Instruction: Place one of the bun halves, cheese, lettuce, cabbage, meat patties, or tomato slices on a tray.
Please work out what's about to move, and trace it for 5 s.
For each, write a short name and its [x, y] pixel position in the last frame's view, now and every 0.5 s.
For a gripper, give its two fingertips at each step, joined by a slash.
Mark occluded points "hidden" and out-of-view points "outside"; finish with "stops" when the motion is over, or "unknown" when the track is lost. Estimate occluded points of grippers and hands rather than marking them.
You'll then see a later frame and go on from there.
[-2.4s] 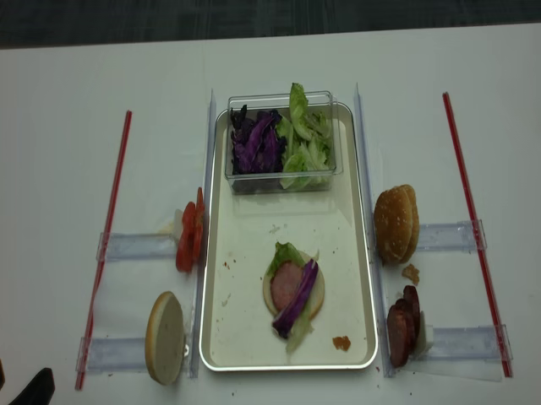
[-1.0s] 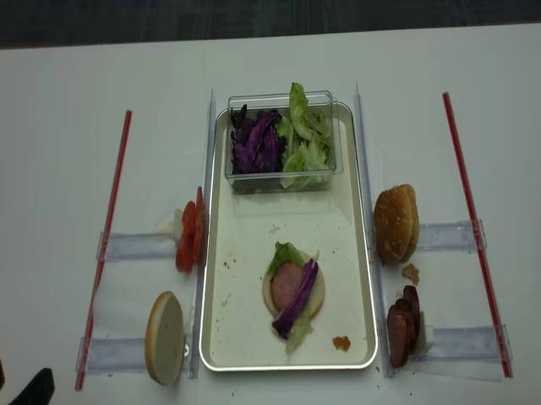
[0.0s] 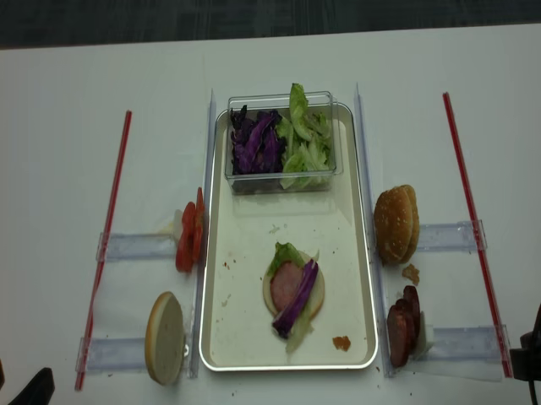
right gripper: outside outside [514, 292]/[537, 295] [489, 264]/[516, 260] [471, 230]/[503, 226] [457, 203]/[489, 199] [446, 189]/[478, 185] [420, 194]/[451, 190] [396, 200]/[426, 197] [386, 204]/[415, 201] [383, 213]/[411, 211]

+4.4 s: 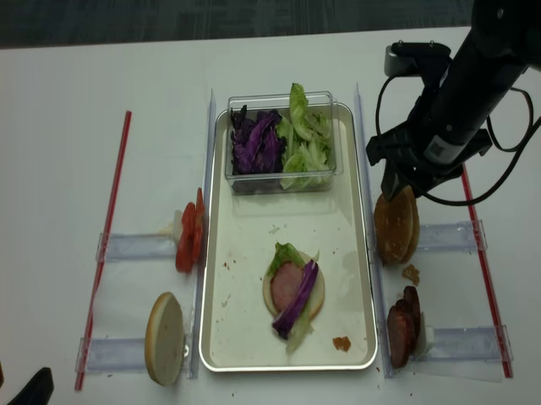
right gripper: [387, 201]/[416, 197] [381, 211]/[411, 209] [386, 218]/[413, 218] [380, 220]/[408, 220] [381, 223]/[408, 220] [382, 226]/[409, 220] [385, 231]/[411, 224] [387, 233]/[410, 226] [388, 233]/[407, 227] [389, 234]/[405, 228] [390, 229]/[404, 224]

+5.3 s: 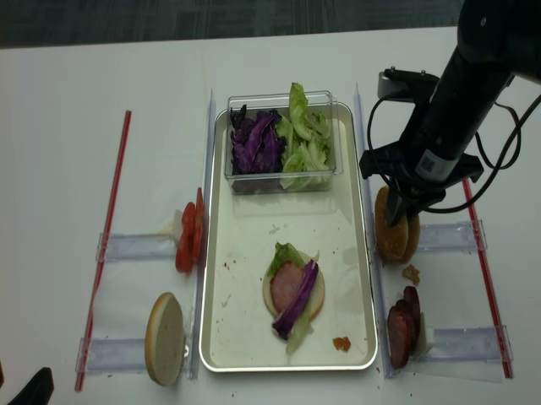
sesame top bun: [391, 222] [393, 215] [396, 207] [402, 202] [412, 226] [414, 243] [408, 241] [386, 237] [357, 241] [328, 249] [299, 257]
right gripper: [391, 226]/[404, 221] [391, 219]/[405, 214] [395, 212]/[408, 207] [401, 208]/[414, 204] [413, 235]/[424, 229] [414, 252]/[425, 247] [409, 250]/[420, 245] [387, 246]/[399, 241] [358, 249]/[370, 245] [331, 255]/[343, 253] [303, 260]/[315, 261]

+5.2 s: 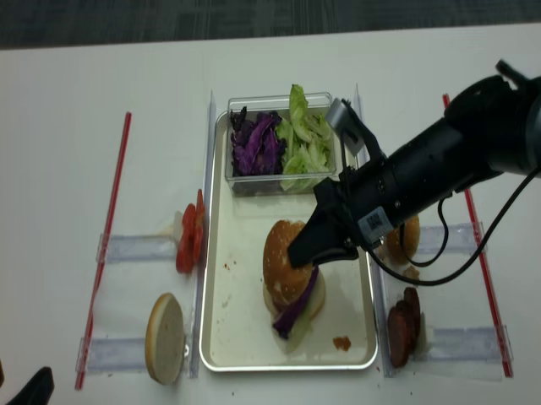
sesame top bun: [287, 260] [285, 269] [287, 267] [288, 265] [288, 270] [289, 274] [291, 274] [294, 274] stops
right gripper: [292, 262]/[304, 264] [288, 270]/[301, 273] [290, 268]/[302, 270] [291, 266]/[303, 268] [291, 270]/[304, 272] [289, 274]/[311, 279] [287, 271]/[316, 279] [287, 268]/[320, 278] [294, 274]/[324, 284] [299, 276]/[329, 284] [304, 277]/[335, 284]

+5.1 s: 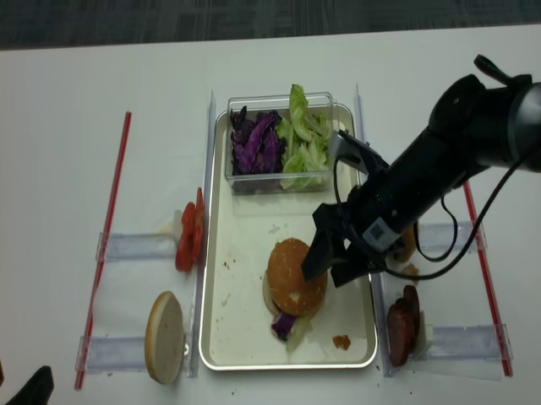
right gripper: [305, 278]/[336, 283] [309, 262]/[341, 267] [314, 239]/[348, 241] [328, 209]/[363, 208] [351, 201]/[389, 194] [378, 197]/[418, 185] [392, 189]/[433, 178] [427, 176]/[469, 167] [457, 157]/[501, 151] [469, 140]/[515, 135] [479, 126]/[526, 121]

